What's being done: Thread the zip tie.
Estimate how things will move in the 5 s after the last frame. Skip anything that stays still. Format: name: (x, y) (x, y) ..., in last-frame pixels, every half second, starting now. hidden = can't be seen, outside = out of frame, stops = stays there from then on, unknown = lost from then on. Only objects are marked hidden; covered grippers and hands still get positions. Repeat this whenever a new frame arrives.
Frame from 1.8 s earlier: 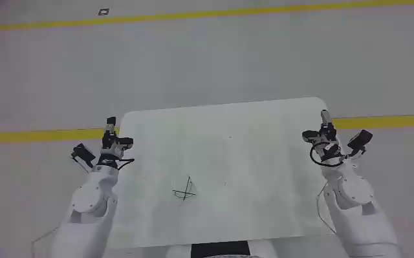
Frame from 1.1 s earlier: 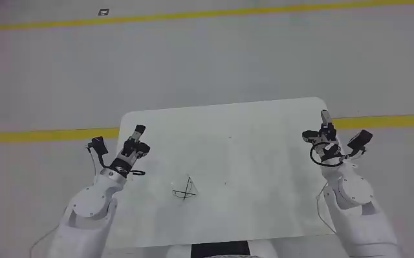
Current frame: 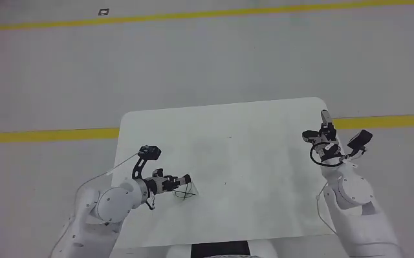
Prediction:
robot's left gripper: (172, 178) (178, 178) (180, 179) (181, 183) (182, 186) stops

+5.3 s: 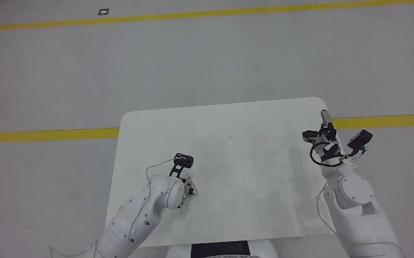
black zip tie: (186, 188) (186, 188) (184, 187) (181, 185) hidden hidden (174, 157) (175, 156) (174, 154) stops
robot's left gripper: (184, 187) (184, 186) (179, 184) (179, 185) (164, 163) (166, 159) (175, 158) (173, 155) stops
robot's right gripper: (317, 124) (317, 124) (317, 124) (317, 124) (317, 124) (317, 124) (317, 124) (311, 125) (253, 128) (246, 131) (241, 133)

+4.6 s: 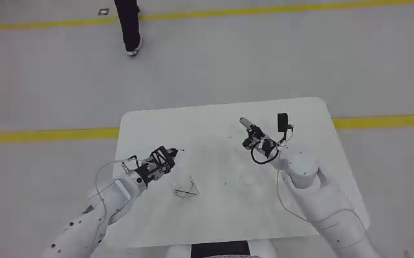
robot's right gripper: (246, 131) (233, 136) (208, 143) (204, 147) (197, 151) (195, 151) (194, 151) (189, 153) (187, 149) stops

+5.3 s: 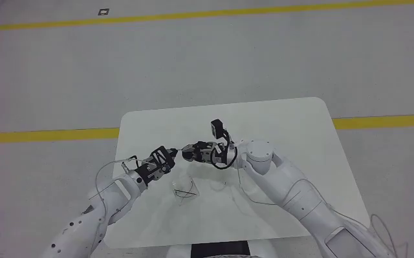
black zip tie: (172, 152) (190, 144) (195, 143) (200, 145) (203, 147) (199, 153) (196, 158) (191, 160) (190, 160) (187, 163) (187, 164)
robot's left gripper: (171, 153) (169, 152) (168, 157) (174, 160) (174, 156) (176, 156) (177, 160) (179, 161) (182, 164) stops
robot's right gripper: (187, 150) (198, 145) (203, 144) (208, 147) (214, 148) (212, 155) (212, 157) (204, 159) (203, 159) (201, 164) (199, 165)

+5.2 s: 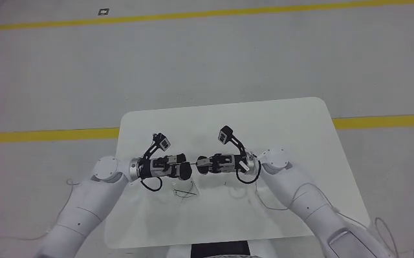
black zip tie: (187, 164) (187, 167) (187, 168) (187, 168) (187, 168) (187, 168) (185, 167) (180, 166) (170, 160) (159, 157) (154, 156)
robot's left gripper: (184, 165) (187, 166) (188, 166) (188, 167) (188, 167) (188, 168) (187, 167) (182, 165) (177, 160) (156, 156) (156, 156)
robot's right gripper: (201, 164) (202, 167) (201, 167) (201, 167) (201, 167) (201, 168) (201, 166) (210, 161) (211, 161) (211, 161) (199, 171)

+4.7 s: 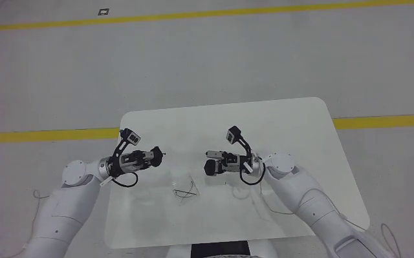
black zip tie: (154, 156) (154, 156) (154, 156) (154, 156) (149, 156) (137, 154) (131, 152) stops
robot's left gripper: (156, 156) (156, 156) (156, 156) (156, 156) (153, 154) (135, 153) stops
robot's right gripper: (209, 162) (198, 176) (195, 183) (189, 187) (188, 186) (187, 185) (187, 187) (188, 186) (187, 187) stops

